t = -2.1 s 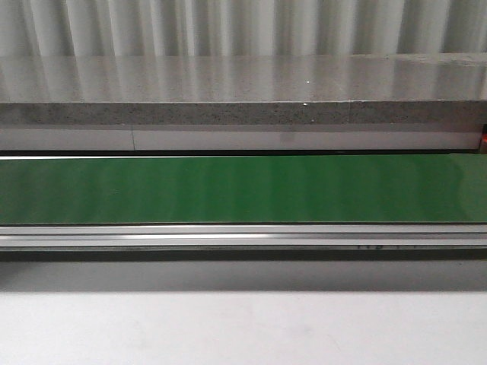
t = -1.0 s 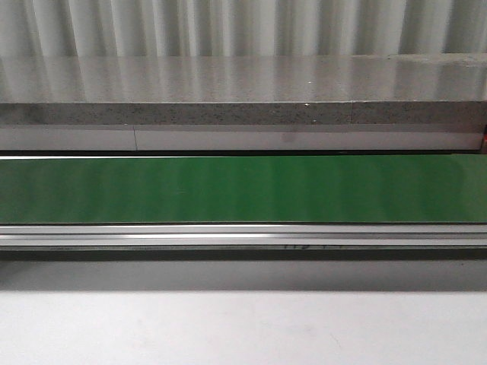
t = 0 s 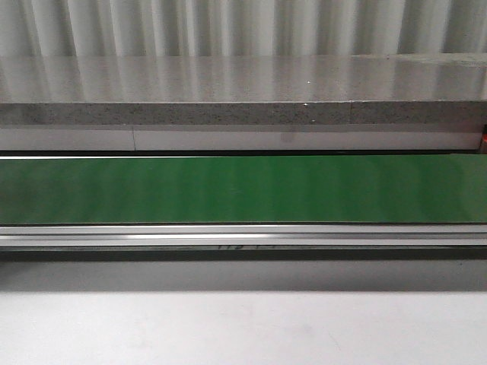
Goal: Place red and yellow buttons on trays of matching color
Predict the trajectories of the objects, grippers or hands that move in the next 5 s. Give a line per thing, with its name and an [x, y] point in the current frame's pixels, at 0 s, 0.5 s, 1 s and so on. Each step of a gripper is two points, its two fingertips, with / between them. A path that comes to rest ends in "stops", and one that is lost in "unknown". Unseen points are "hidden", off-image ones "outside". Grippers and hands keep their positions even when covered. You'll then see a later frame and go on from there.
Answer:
red mushroom push button: hidden hidden hidden [6, 164] [23, 157] [49, 153] [80, 153] [108, 153] [137, 153] [166, 153] [196, 153]

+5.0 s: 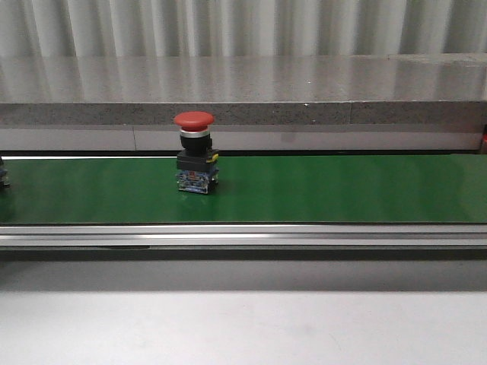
red mushroom push button: [196, 153] [224, 152] [255, 152] [284, 152] [315, 152] [346, 150] [377, 142] hidden hidden hidden hidden
yellow mushroom push button: [2, 169] [9, 156] [33, 155] [61, 155] [92, 155] [123, 154] [153, 154] [184, 154] [214, 154] [245, 154] [273, 154]
robot's right gripper: outside outside outside outside [484, 79]/outside [359, 131]/[411, 128] [365, 136]/[393, 134] outside outside outside outside

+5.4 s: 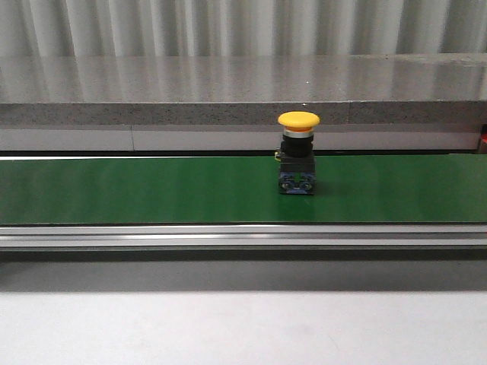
yellow mushroom push button: [298, 154] [328, 153] [360, 153] [392, 152] [422, 152] [450, 143] hidden hidden hidden hidden hidden
robot's right gripper: outside outside outside [452, 130]/outside [403, 148]/[445, 142] [422, 144]/[450, 142] outside stops

